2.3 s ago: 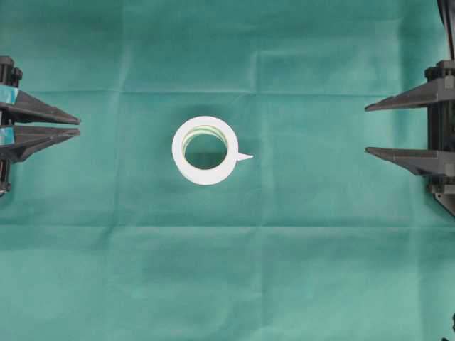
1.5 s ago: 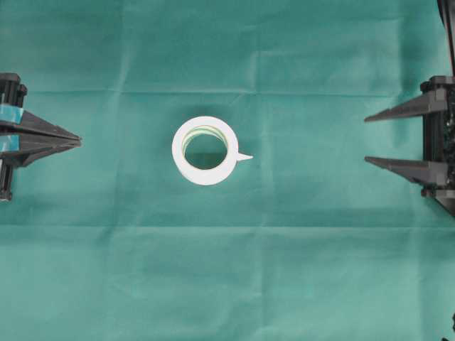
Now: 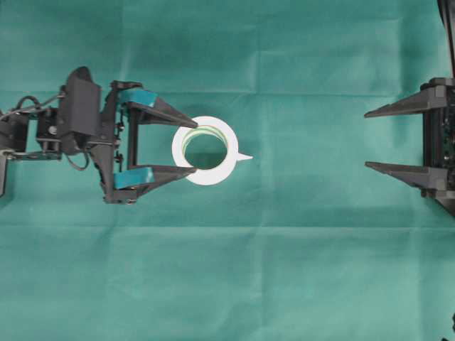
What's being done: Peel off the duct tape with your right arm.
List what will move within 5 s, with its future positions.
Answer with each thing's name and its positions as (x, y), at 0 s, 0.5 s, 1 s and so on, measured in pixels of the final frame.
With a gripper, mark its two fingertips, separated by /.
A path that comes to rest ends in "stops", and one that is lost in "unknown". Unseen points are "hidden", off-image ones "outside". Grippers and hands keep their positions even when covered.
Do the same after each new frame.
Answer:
white duct tape roll: (205, 151) (205, 151) (205, 151) (205, 151) (205, 151) (205, 151) (205, 151) (205, 151) (208, 140) (211, 131) (213, 126)
robot's left gripper: (196, 122)/(195, 179) (206, 129)/(205, 183) (205, 143)/(204, 193) (207, 147)/(207, 196) (208, 153)/(208, 199) (210, 154)/(210, 198) (213, 154)/(214, 197) (212, 169)/(211, 182) (215, 170)/(214, 180) (222, 158)/(220, 169) (222, 157)/(221, 168)

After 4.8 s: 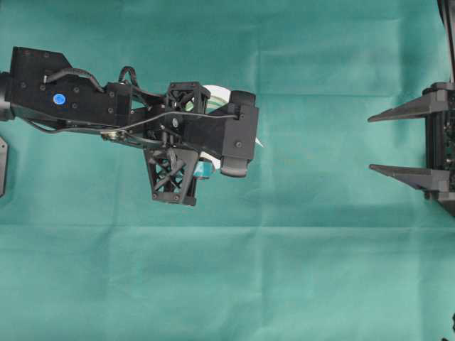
white duct tape roll: (213, 126) (213, 124) (214, 124) (215, 124) (214, 127) (214, 130) (213, 136) (211, 141) (211, 154) (214, 189) (229, 215)
robot's left gripper: (222, 157)/(221, 168) (222, 155)/(221, 166) (225, 155)/(224, 166) (225, 154)/(224, 166) (225, 158)/(224, 169) (225, 160)/(223, 171) (224, 160)/(222, 171) (221, 163)/(219, 174) (213, 194)/(210, 205) (212, 228)/(207, 239) (219, 255)/(212, 265)
robot's right gripper: (374, 173)/(369, 118) (358, 173)/(353, 120) (301, 169)/(299, 118) (259, 165)/(259, 114) (253, 154)/(253, 125) (254, 138)/(254, 136) (255, 138)/(255, 137) (257, 131)/(257, 131) (259, 120)/(259, 119) (261, 105)/(261, 105) (263, 104)/(263, 103)

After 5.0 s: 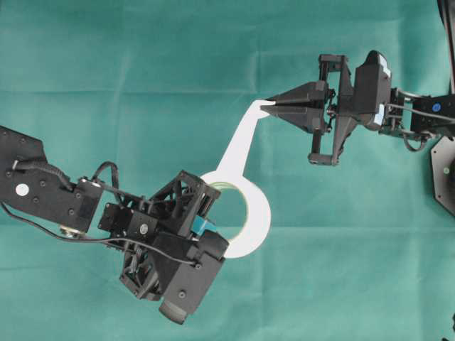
white duct tape roll: (228, 215) (241, 218) (254, 221) (235, 192) (219, 167) (208, 146) (170, 108) (168, 104) (164, 98) (164, 94) (164, 91)
robot's left gripper: (218, 254)/(212, 265) (229, 260)/(222, 270) (238, 263)/(230, 274) (224, 249)/(218, 261) (211, 214)/(208, 227) (208, 199)/(206, 214) (181, 154)/(182, 170) (180, 149)/(182, 165) (175, 143)/(177, 158) (176, 136)/(178, 151) (176, 136)/(178, 151)
robot's right gripper: (263, 104)/(263, 103) (262, 106)/(262, 105) (258, 108)/(258, 107) (255, 109)/(255, 108) (254, 109)/(254, 109) (256, 111)/(256, 111) (263, 109)/(263, 109) (261, 108)/(261, 108) (266, 112)/(266, 111) (263, 122)/(264, 113) (241, 159)/(239, 119)

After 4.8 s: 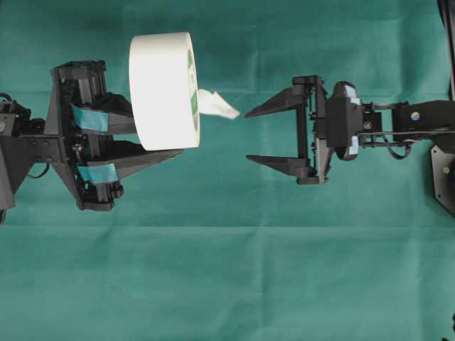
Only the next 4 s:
white duct tape roll: (164, 91) (164, 91) (164, 91) (164, 89) (164, 82) (166, 66) (166, 44) (164, 36) (164, 31)
robot's left gripper: (176, 136)/(178, 151) (176, 136)/(178, 151) (176, 136)/(178, 151) (176, 137)/(177, 153) (176, 125)/(178, 141) (177, 107)/(180, 123) (177, 82)/(181, 98) (175, 71)/(179, 86) (175, 70)/(179, 85)
robot's right gripper: (248, 159)/(246, 119) (238, 151)/(237, 111) (223, 135)/(222, 120) (222, 128)/(222, 128) (220, 150)/(220, 150) (217, 170)/(217, 170) (218, 190)/(218, 190) (218, 206)/(218, 205) (219, 206)/(219, 206)

